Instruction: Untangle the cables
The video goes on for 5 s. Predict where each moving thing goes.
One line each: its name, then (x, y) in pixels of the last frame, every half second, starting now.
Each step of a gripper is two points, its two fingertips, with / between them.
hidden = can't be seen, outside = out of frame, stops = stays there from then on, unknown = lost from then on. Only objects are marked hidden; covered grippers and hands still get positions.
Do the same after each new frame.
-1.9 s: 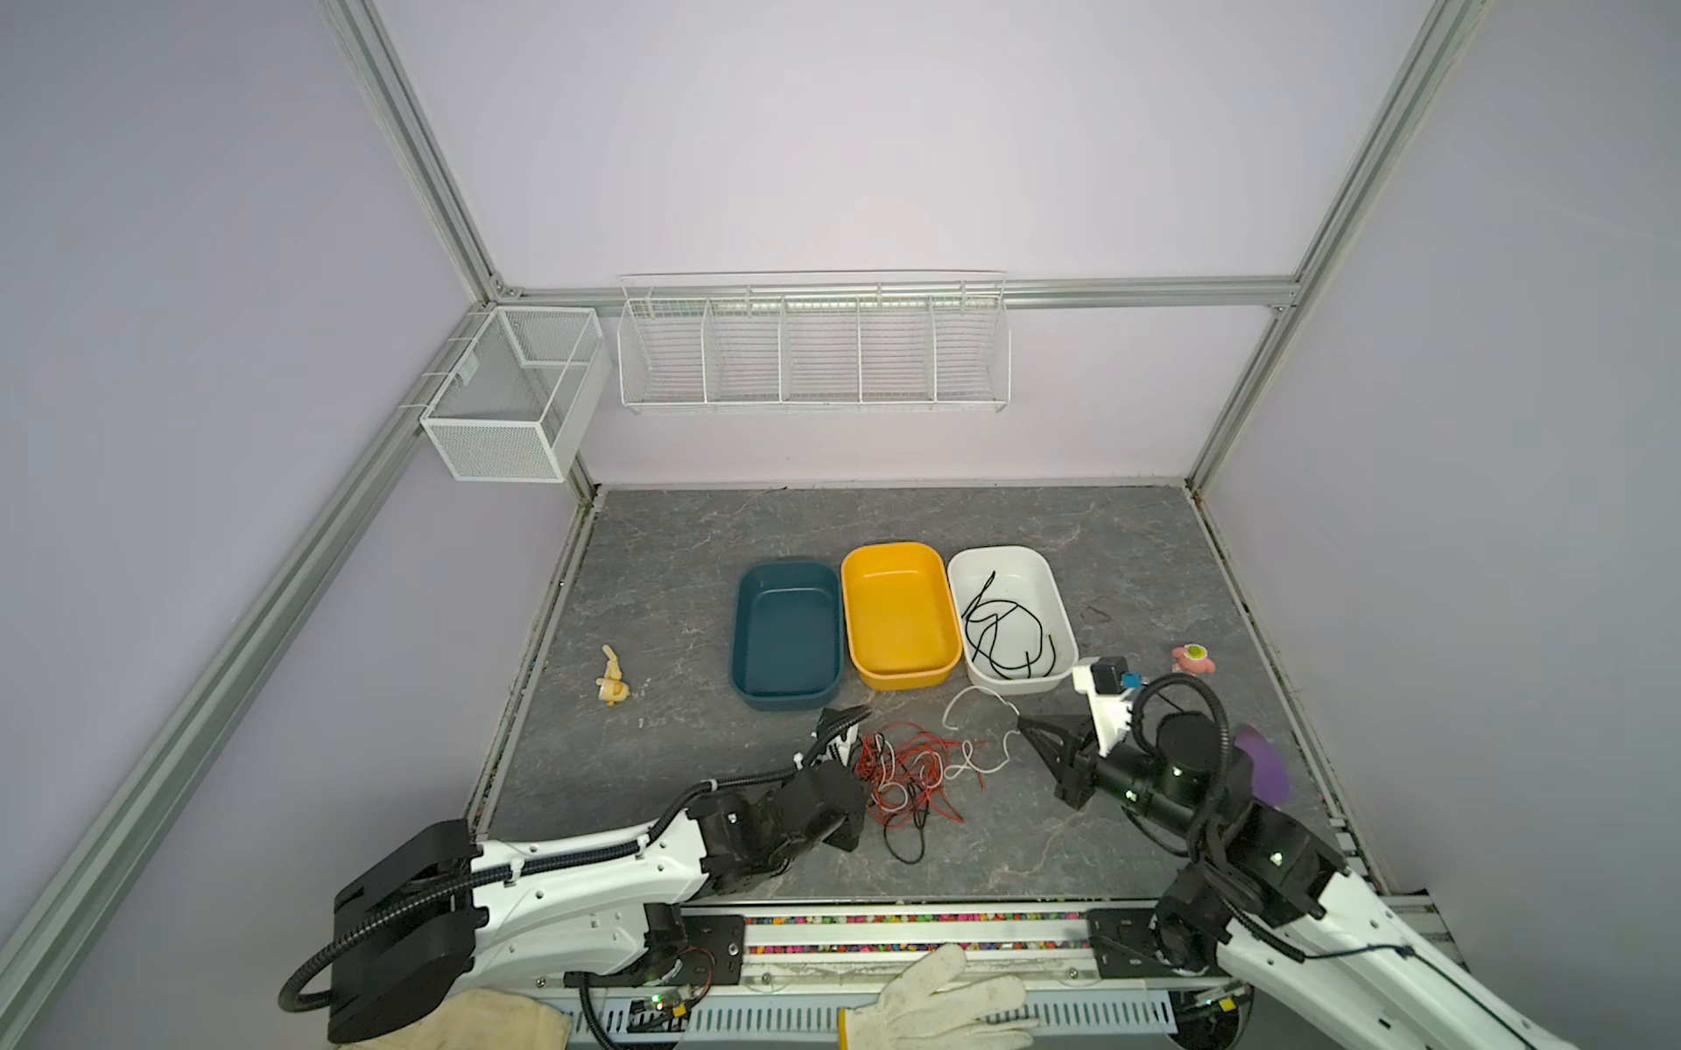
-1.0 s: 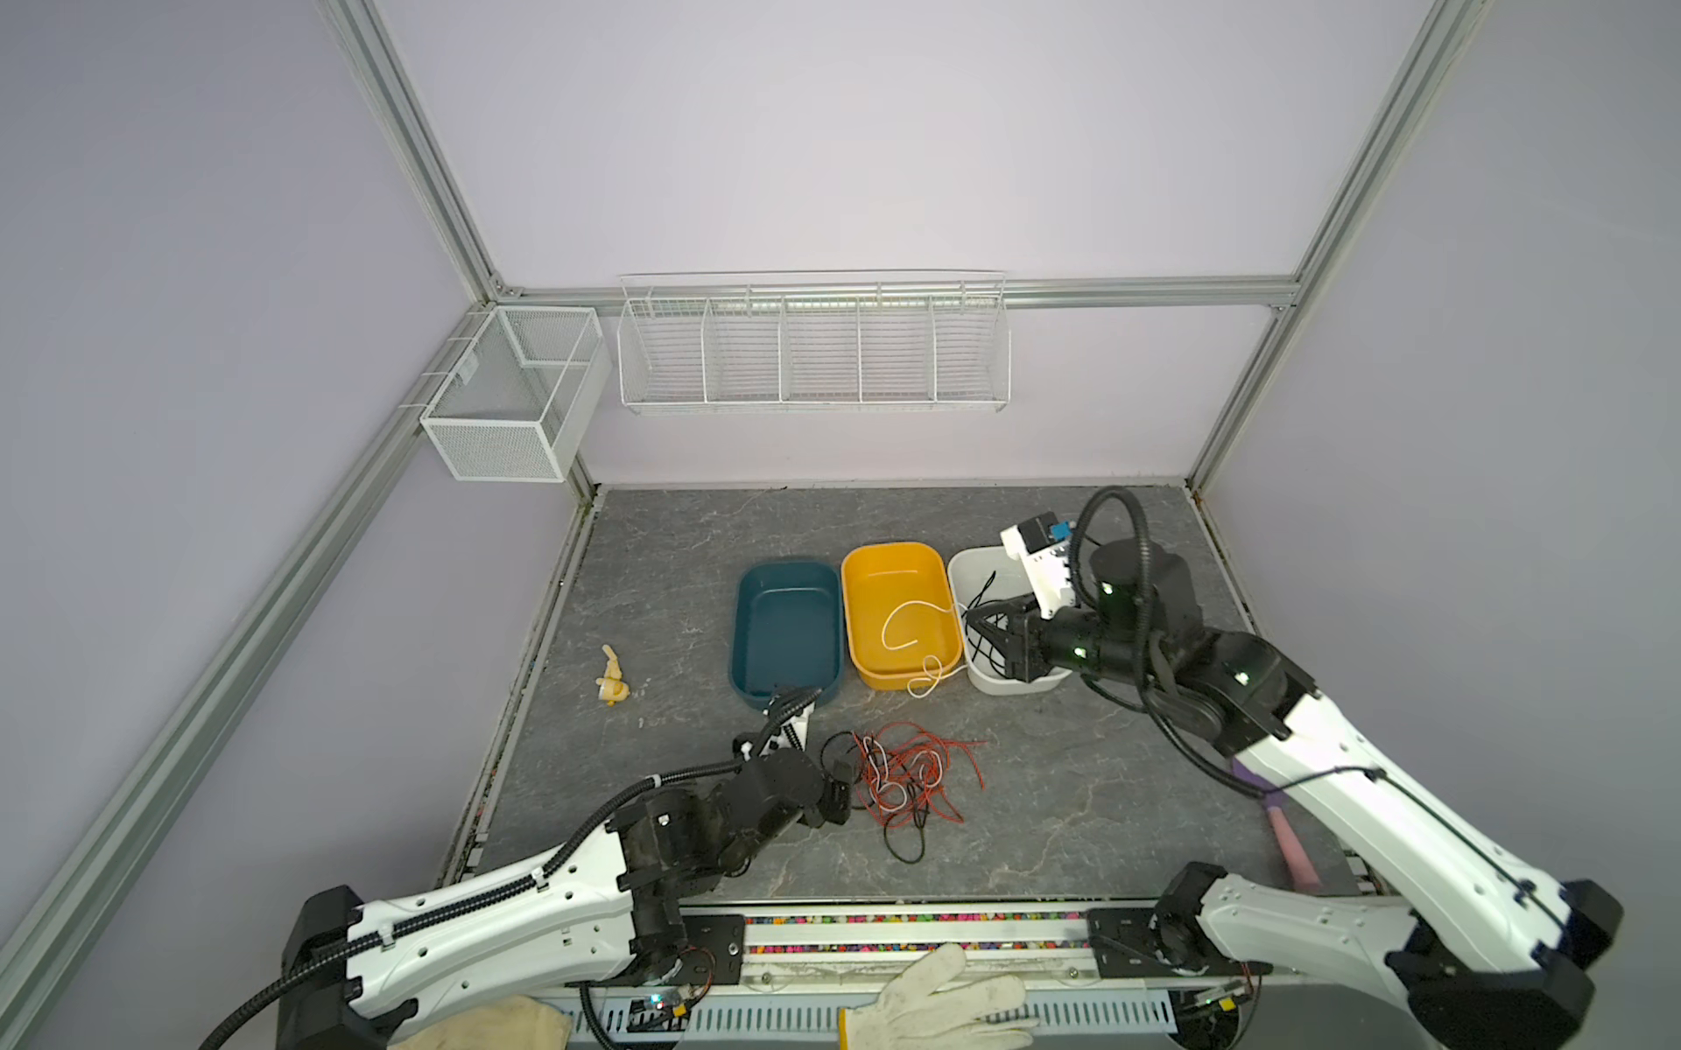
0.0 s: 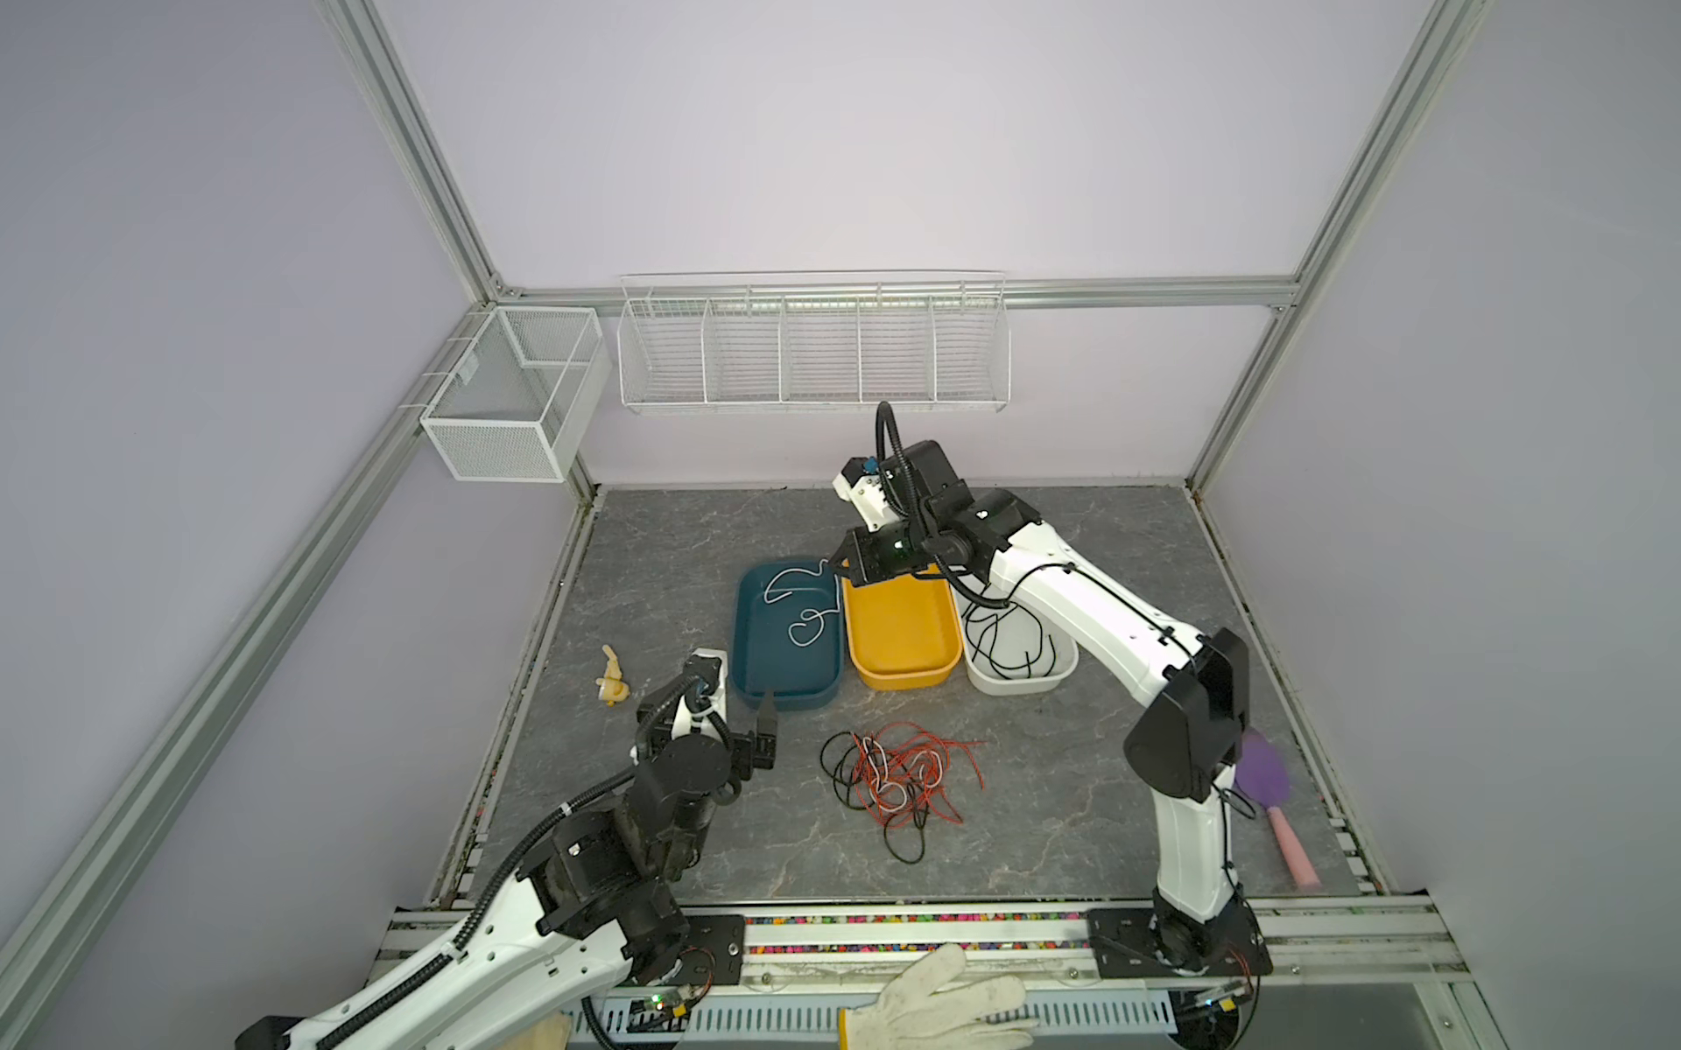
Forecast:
white cable: (801, 604) (803, 615) (805, 626) stops
robot's left gripper: (687, 678)/(768, 689) (679, 680)/(759, 689) (687, 676)/(766, 689) (696, 677)/(774, 693) (703, 676)/(780, 696) (715, 677)/(790, 701) stops
robot's right gripper: (829, 567)/(831, 567) (804, 597)/(806, 597) (805, 609)/(814, 606) (805, 611)/(856, 592) (882, 663)/(931, 643) (912, 730)/(959, 711) (908, 784)/(952, 754) (890, 795)/(928, 768) (866, 778)/(894, 768) (840, 764)/(864, 759) (852, 759)/(865, 756)

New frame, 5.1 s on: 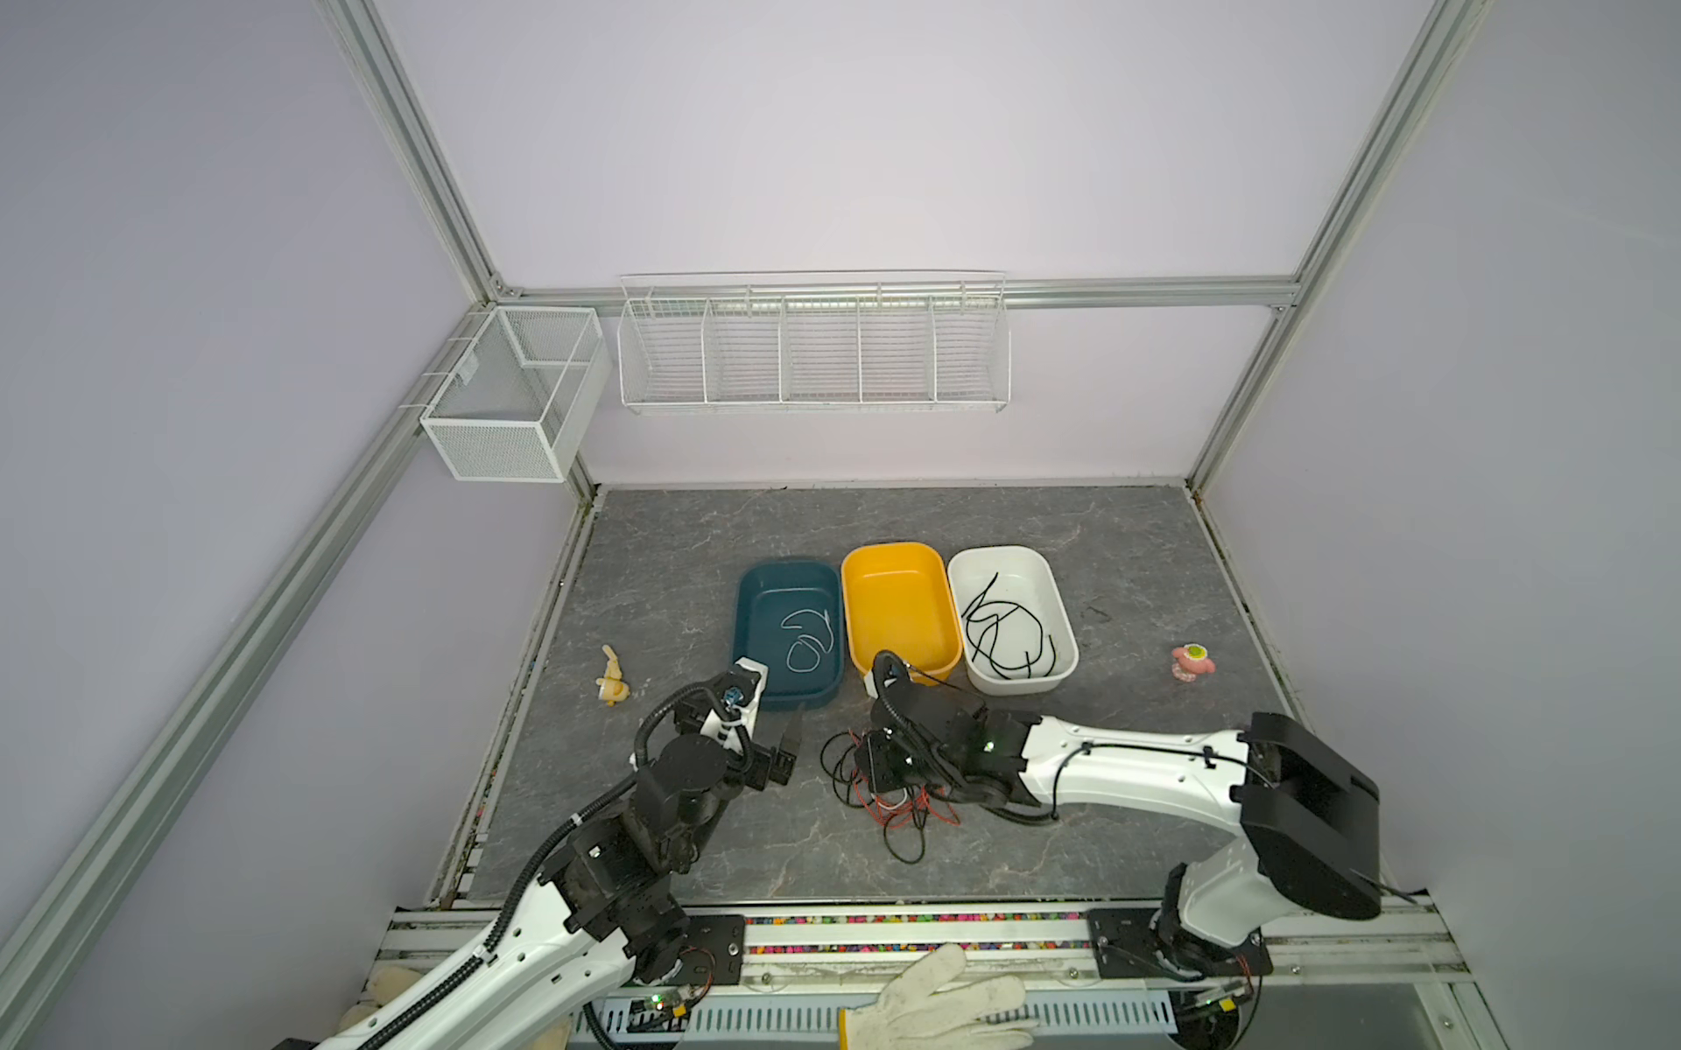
coiled black cable: (848, 764) (848, 753) (854, 738) (888, 717) (943, 701) (1015, 670) (1030, 656) (1026, 650) (1019, 643) stops
robot's left gripper: (727, 677)/(799, 706) (727, 676)/(799, 706) (727, 677)/(799, 706) (732, 678)/(802, 710) (765, 688)/(826, 735) (795, 701)/(843, 763) (845, 688)/(871, 760) (861, 694)/(886, 767) stops
robot's right gripper: (855, 758)/(865, 756) (872, 751)/(874, 750) (886, 735)/(889, 733) (911, 718)/(914, 716) (964, 700)/(967, 699) (1049, 668)/(1052, 667) (1042, 633)/(1045, 633) (1038, 624)/(1041, 625) (1038, 607)/(1041, 607) (1028, 601)/(1030, 601) (1016, 601)/(1024, 603)

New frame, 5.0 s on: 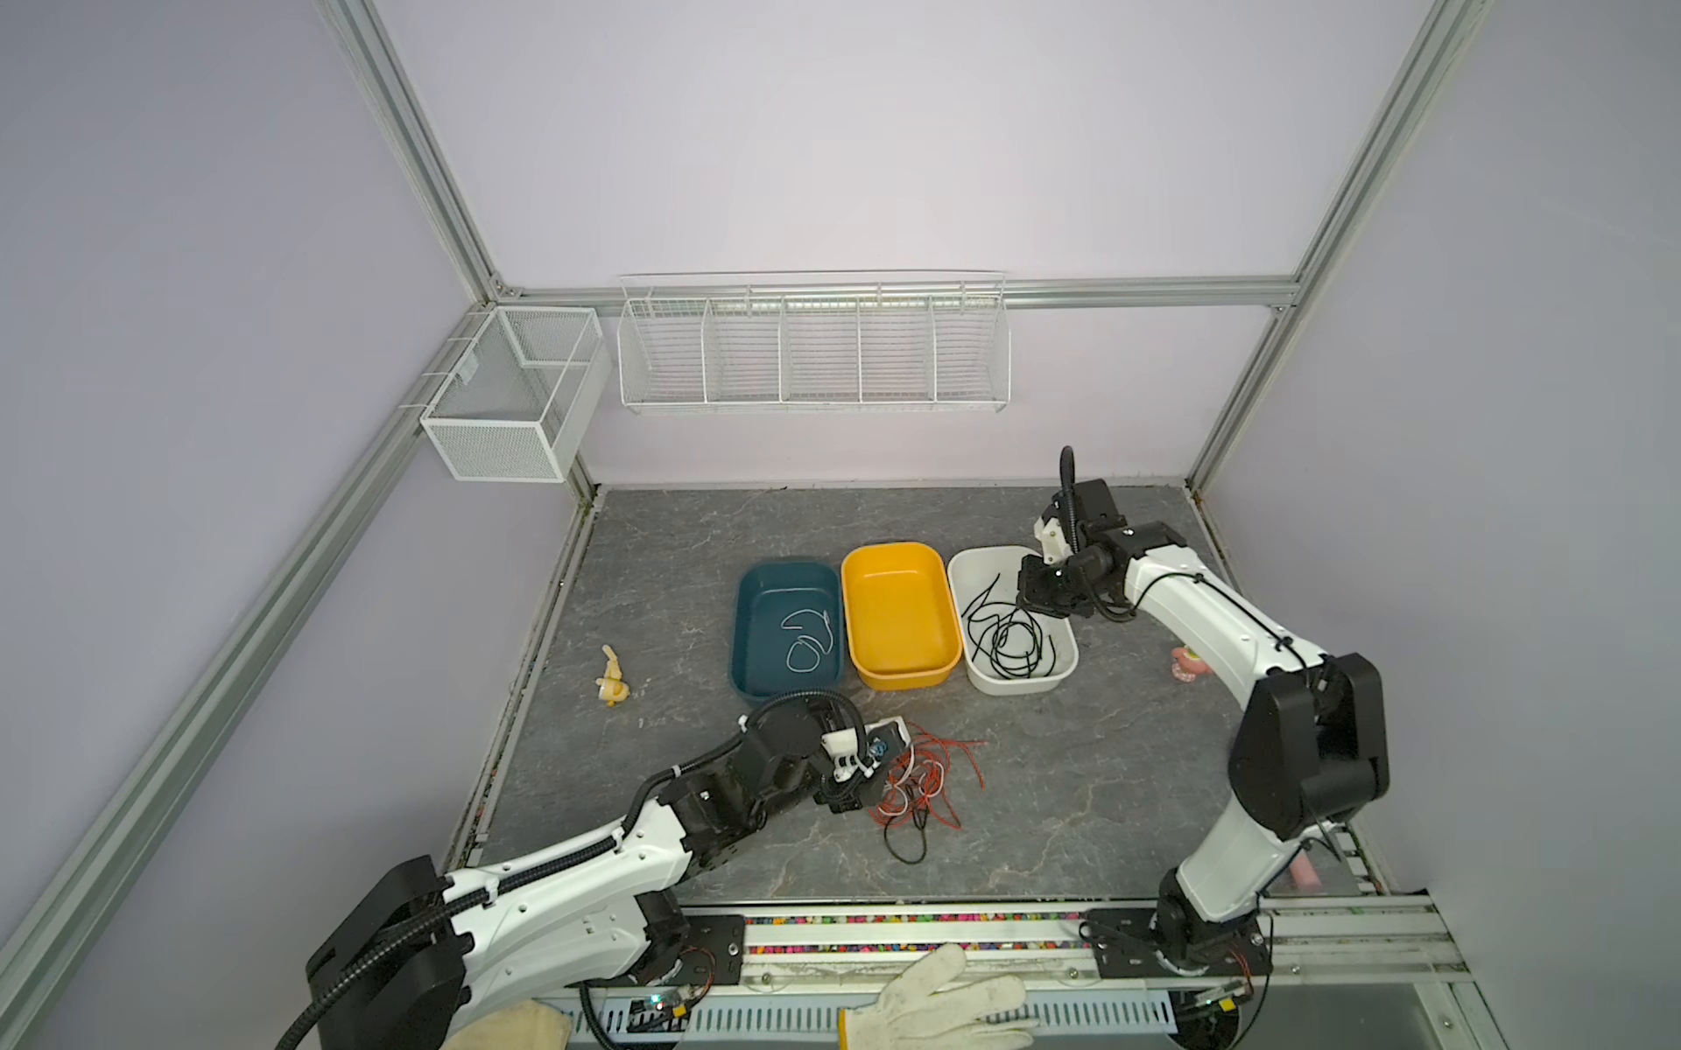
white cable: (906, 782) (906, 782) (906, 782) (906, 782) (906, 782) (906, 782) (906, 780) (908, 771) (912, 765) (918, 760) (923, 750)
robot's left gripper: (859, 691)/(887, 762) (860, 690)/(888, 761) (857, 684)/(888, 754) (848, 682)/(878, 753) (840, 684)/(870, 754) (839, 684)/(869, 753) (840, 686)/(869, 756) (820, 691)/(848, 763) (801, 714)/(833, 786) stops
robot's right gripper: (1016, 601)/(1024, 603) (1001, 596)/(1034, 603) (972, 673)/(1022, 675) (915, 749)/(958, 743) (901, 764)/(932, 759) (903, 762)/(919, 761) (912, 753)/(914, 753) (911, 731)/(914, 730) (913, 732)/(916, 731) (915, 723)/(918, 722) (924, 717)/(927, 716)

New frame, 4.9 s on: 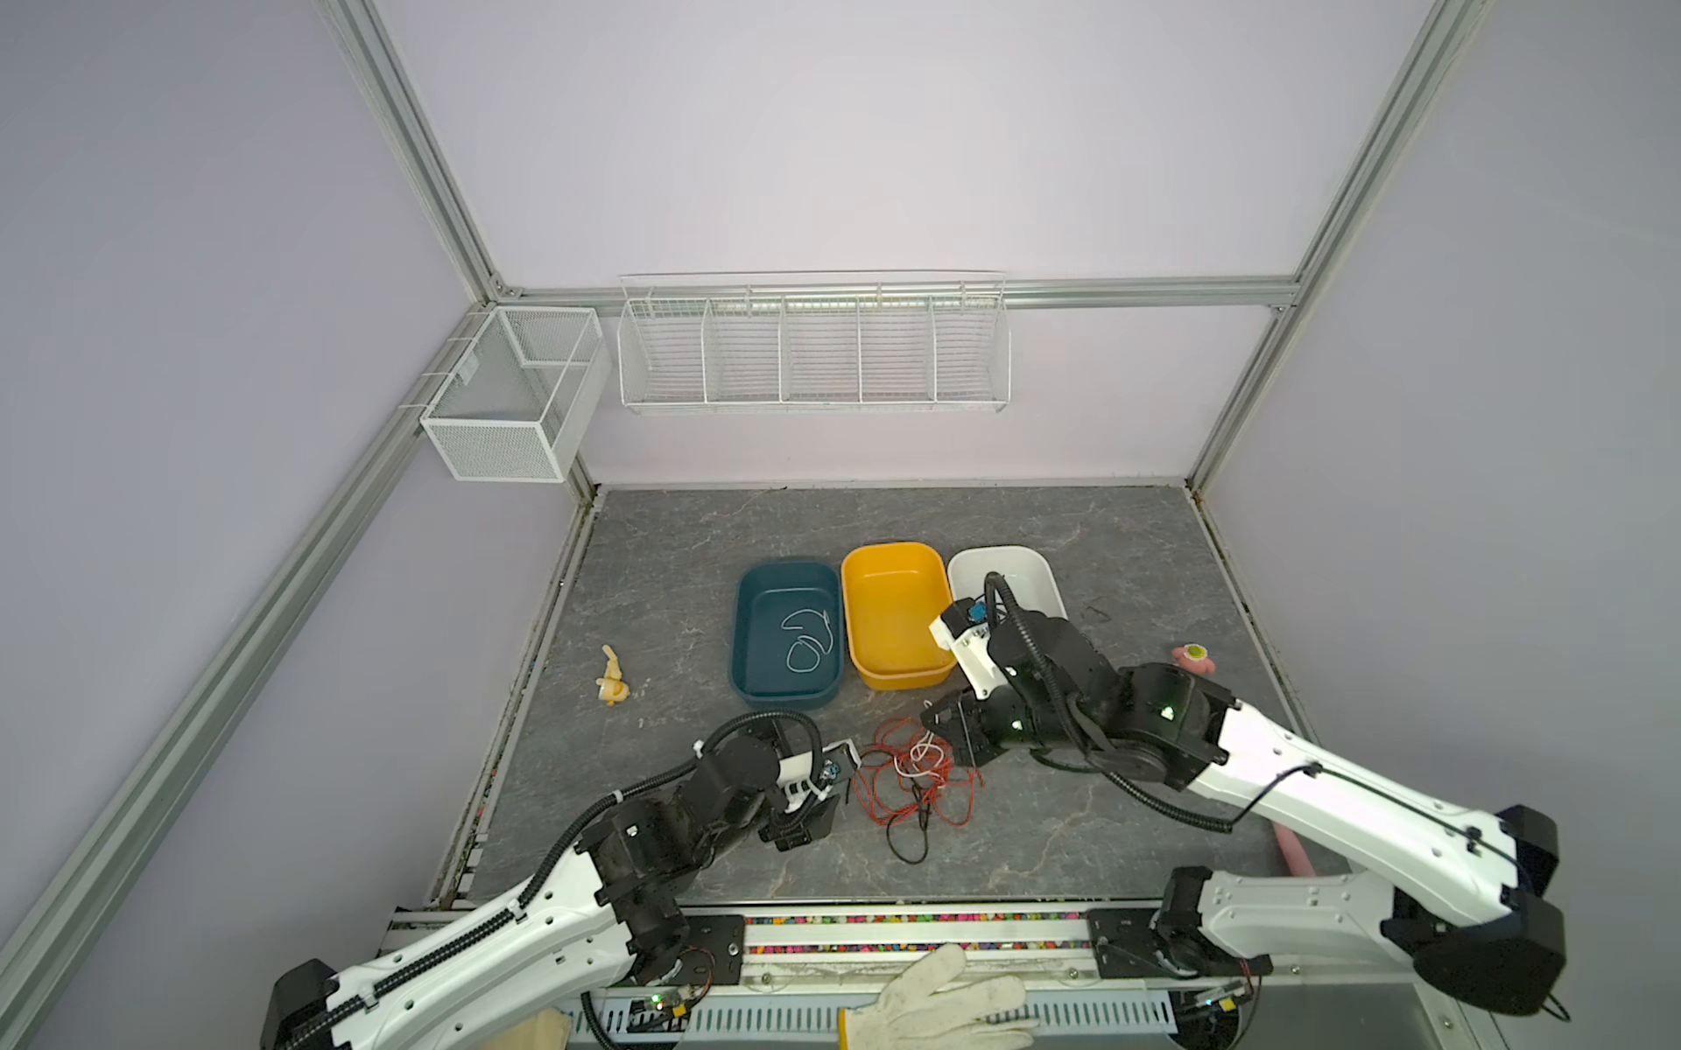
white cable: (922, 753) (927, 737) (934, 726) (940, 712) (947, 688) (953, 684) (941, 689) (933, 686) (934, 686) (933, 666) (960, 650)
robot's left gripper: (803, 721)/(834, 794) (803, 722)/(833, 795) (803, 722)/(833, 796) (805, 717)/(838, 791) (858, 720)/(894, 790) (892, 719)/(924, 764) (899, 731)/(923, 765) (890, 719)/(916, 755) (884, 723)/(914, 760) (908, 745)/(909, 747) (907, 753)/(909, 755)
robot's right gripper: (922, 720)/(925, 719) (927, 706)/(930, 705) (938, 690)/(940, 688) (947, 660)/(949, 658) (960, 619)/(963, 617) (965, 609)/(967, 607) (951, 622)/(952, 620) (945, 627)/(947, 625) (948, 631)/(949, 629) (944, 640)/(945, 638) (988, 616)/(989, 614)

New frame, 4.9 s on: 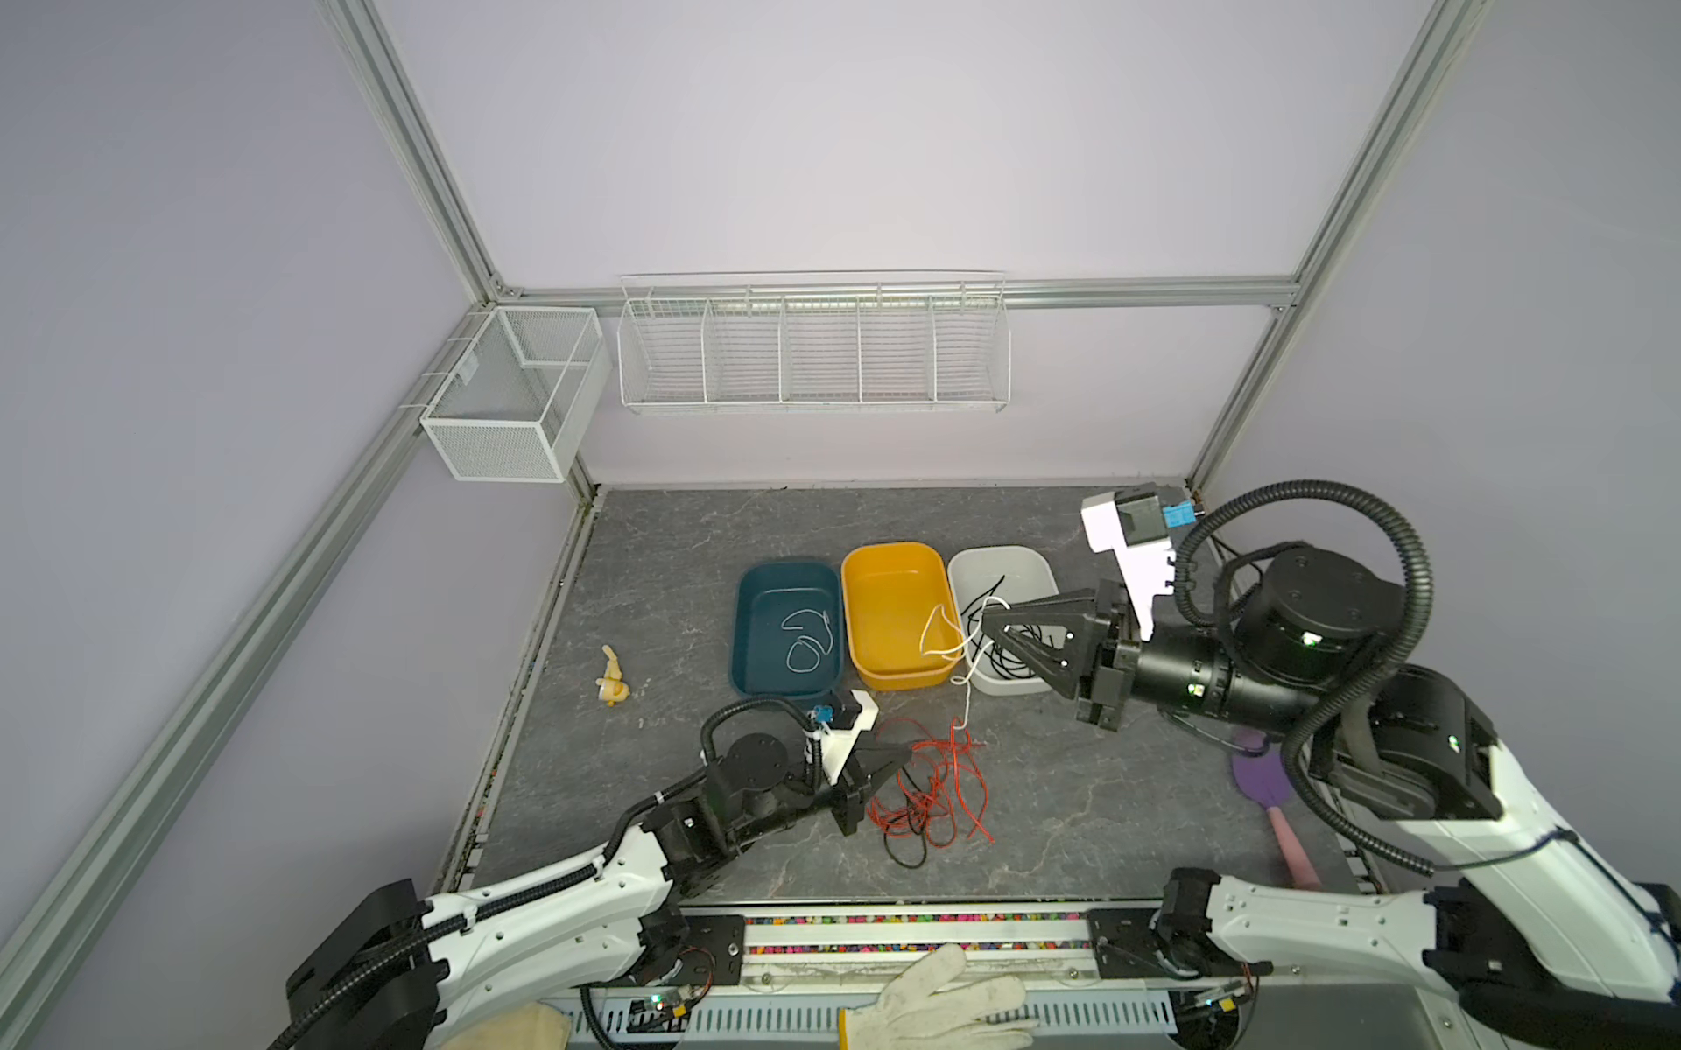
white cable: (956, 654) (977, 638) (988, 658) (966, 671) (920, 678) (839, 643) (803, 645) (784, 652) stops
robot's left gripper: (906, 751)/(908, 753) (904, 756)/(905, 757) (876, 741)/(878, 743) (831, 692)/(844, 698) (721, 663)/(799, 683) (661, 674)/(745, 678) (679, 674)/(761, 686) (686, 673)/(766, 688) (727, 680)/(801, 706) (771, 688)/(843, 708) (829, 716)/(894, 718)
robot's right gripper: (981, 621)/(983, 619) (1024, 590)/(1025, 588) (1026, 605)/(1028, 603) (1003, 655)/(1005, 652) (948, 645)/(950, 643) (830, 588)/(833, 587) (780, 598)/(783, 597) (787, 601)/(803, 596) (854, 617)/(904, 595) (1013, 692)/(1070, 665) (1074, 730)/(1137, 705)

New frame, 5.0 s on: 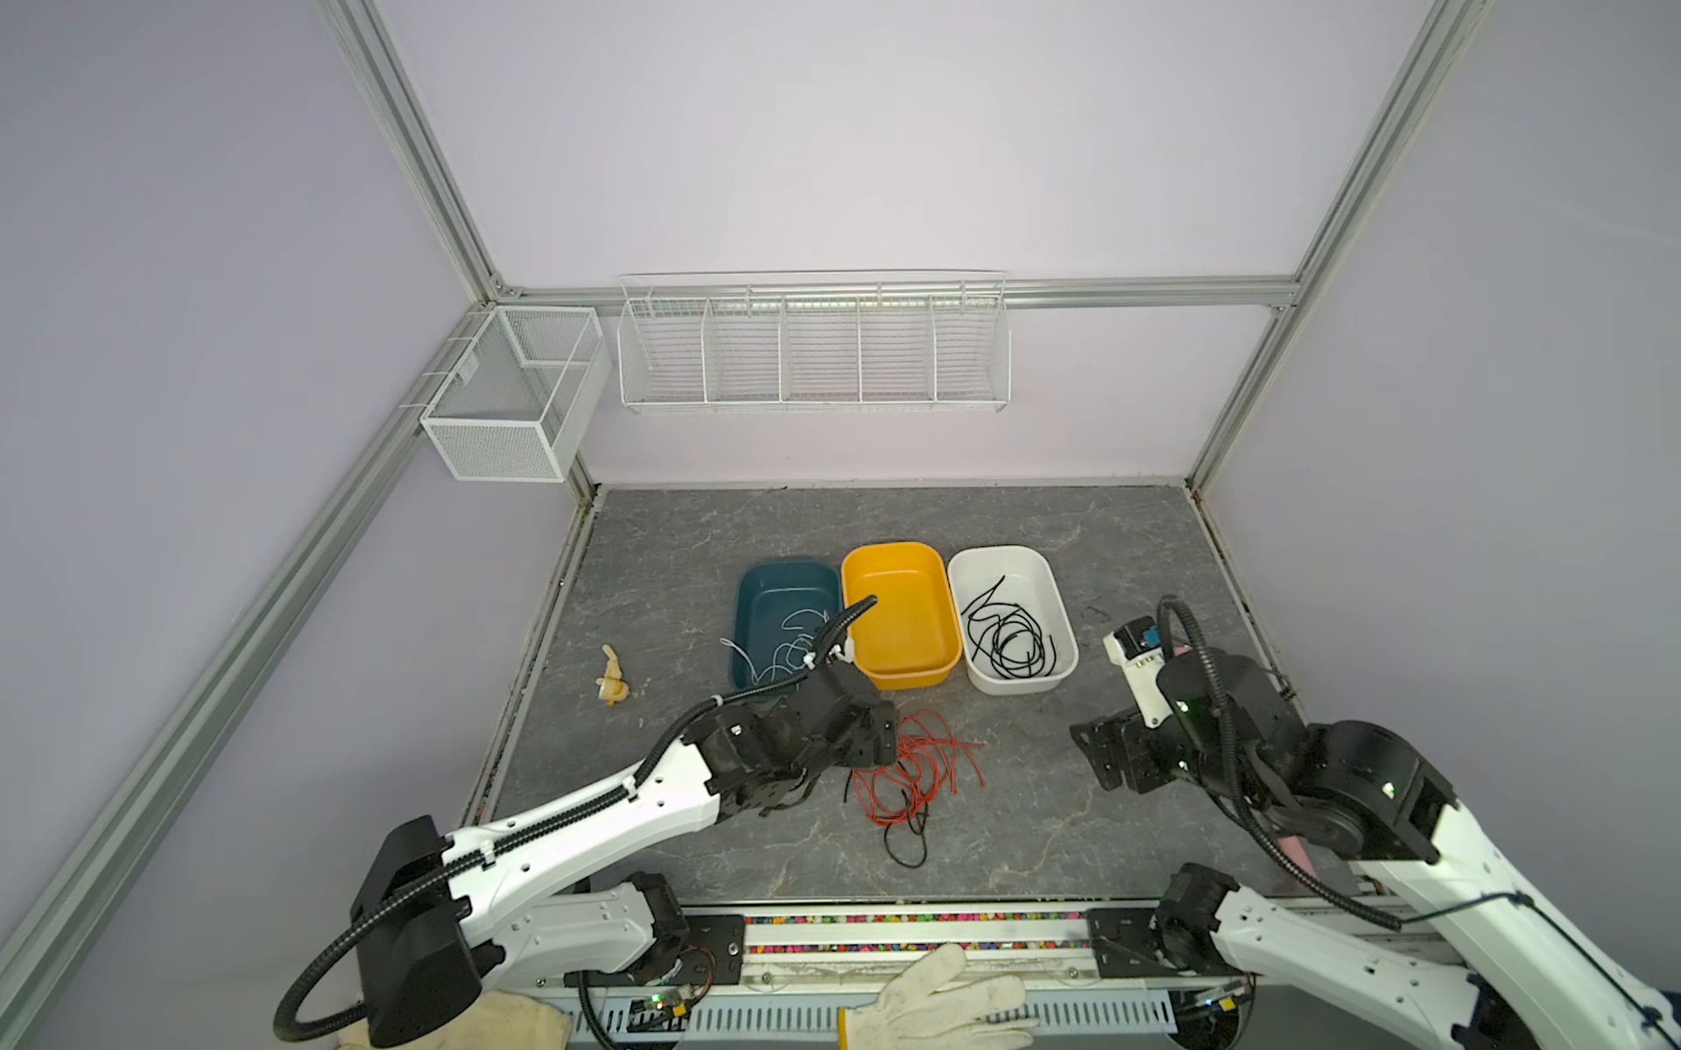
red cable: (911, 764) (911, 766) (913, 769) (914, 765) (914, 753) (916, 738) (923, 722) (936, 715) (948, 712) (964, 717) (974, 724)
robot's left gripper: (829, 716)/(894, 718) (867, 733)/(915, 730) (900, 733)/(912, 733) (910, 713)/(912, 713) (910, 671)/(913, 671) (912, 635)/(914, 635) (910, 625)/(913, 625) (931, 627)/(933, 626) (953, 630)/(955, 629) (974, 640)/(976, 640) (1002, 654)/(1004, 654)
robot's right gripper: (1074, 730)/(1137, 705) (1069, 748)/(1130, 721) (1070, 745)/(1129, 718) (1070, 747)/(1128, 719) (1029, 798)/(1070, 752) (1013, 808)/(1048, 753) (969, 793)/(987, 762) (962, 753)/(975, 736) (976, 730)/(993, 718) (976, 718)/(992, 707) (976, 712)/(990, 704)

